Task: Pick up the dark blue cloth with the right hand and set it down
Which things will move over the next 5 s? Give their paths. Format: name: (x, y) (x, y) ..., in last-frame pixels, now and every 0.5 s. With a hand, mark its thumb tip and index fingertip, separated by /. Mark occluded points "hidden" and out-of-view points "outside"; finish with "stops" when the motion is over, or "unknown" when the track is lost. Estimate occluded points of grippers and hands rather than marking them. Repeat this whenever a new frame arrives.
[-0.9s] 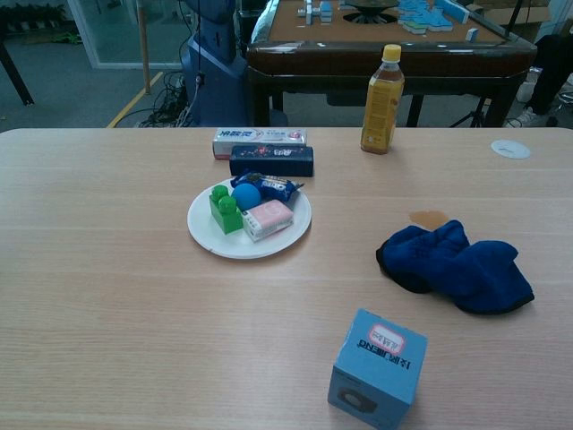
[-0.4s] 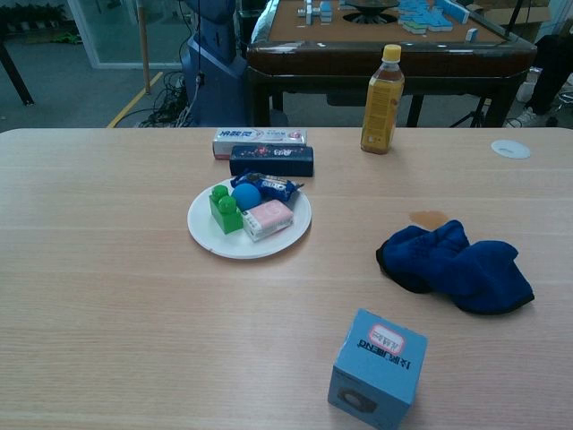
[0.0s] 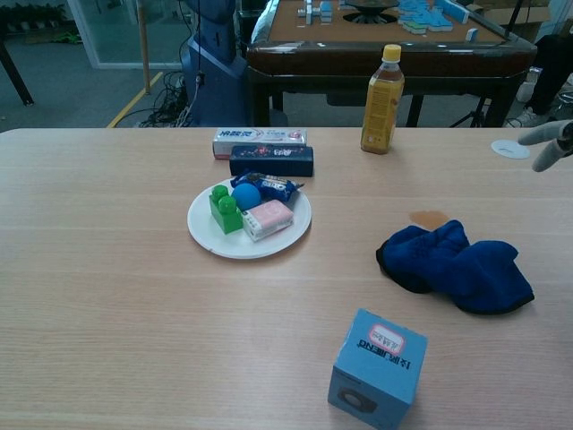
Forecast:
dark blue cloth: (457, 267) (457, 267) (457, 268) (475, 261) (495, 218) (474, 225) (454, 237) (464, 231) (466, 229) (434, 210) (436, 193)
right robot hand: (535, 169)/(519, 141) (503, 269)/(440, 189) (479, 296)/(413, 225) (459, 267)/(428, 224) (469, 206)/(455, 172) (446, 216)/(434, 184) (426, 230)/(414, 201) (438, 221)/(427, 193) (437, 220)/(428, 191) (408, 197)/(399, 166) (415, 178)/(408, 149)

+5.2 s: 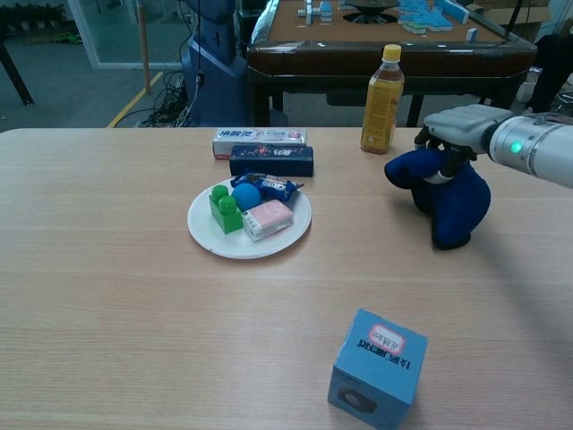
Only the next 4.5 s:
dark blue cloth: (445, 193) (437, 224) (403, 236) (444, 219) (454, 220) (431, 240) (481, 267) (470, 305) stops
right robot hand: (424, 179)/(417, 150) (416, 221)/(406, 193) (381, 234)/(371, 204) (425, 214)/(418, 185) (431, 214)/(425, 185) (403, 228)/(390, 195) (459, 246)/(430, 198) (483, 262)/(415, 178) (525, 232)/(467, 139) outside

